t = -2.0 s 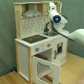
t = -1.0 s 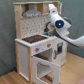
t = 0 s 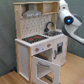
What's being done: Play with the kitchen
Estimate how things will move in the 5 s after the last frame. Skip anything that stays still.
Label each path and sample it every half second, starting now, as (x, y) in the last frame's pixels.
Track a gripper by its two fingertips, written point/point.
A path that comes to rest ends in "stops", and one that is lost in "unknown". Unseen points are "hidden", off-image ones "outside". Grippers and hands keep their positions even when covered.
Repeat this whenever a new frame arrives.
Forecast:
white robot gripper: (59, 4)/(60, 12) (64, 4)/(64, 12) (68, 4)/(68, 12) (72, 5)/(71, 13) (77, 5)/(75, 12) (78, 4)/(75, 11) (77, 3)/(75, 11) (75, 3)/(73, 11) (73, 3)/(72, 11) (72, 3)/(71, 11) (69, 4)/(68, 12)

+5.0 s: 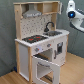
small white microwave door: (60, 8) (59, 8) (58, 8) (56, 8) (54, 8) (52, 8) (51, 8) stops
white robot gripper: (69, 4)/(68, 12) (65, 5)/(64, 12) (60, 5)/(60, 13) (57, 5)/(57, 12) (53, 5)/(54, 13) (50, 6)/(51, 13) (48, 6)/(49, 13) (49, 4)/(50, 11) (49, 3)/(50, 11) (49, 4)/(50, 11) (47, 6)/(48, 13)

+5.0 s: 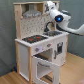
white robot gripper: (47, 6)/(48, 13) (44, 12)/(46, 20) (40, 19)/(43, 26) (36, 28)/(39, 35) (35, 36)/(38, 44) (35, 44)/(38, 51) (35, 52)/(38, 59) (37, 57)/(39, 65) (39, 59)/(42, 68) (43, 63)/(46, 71) (46, 64)/(49, 72)

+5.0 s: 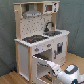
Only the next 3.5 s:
white oven door with window: (46, 74) (47, 72) (47, 69) (45, 67) (44, 65) (43, 65) stops
white robot gripper: (46, 64)/(49, 72) (50, 64)/(53, 72) (51, 61)/(53, 69) (50, 58)/(52, 65) (47, 57)/(49, 64) (45, 56)/(47, 62) (45, 56)/(47, 63) (46, 54)/(49, 61)

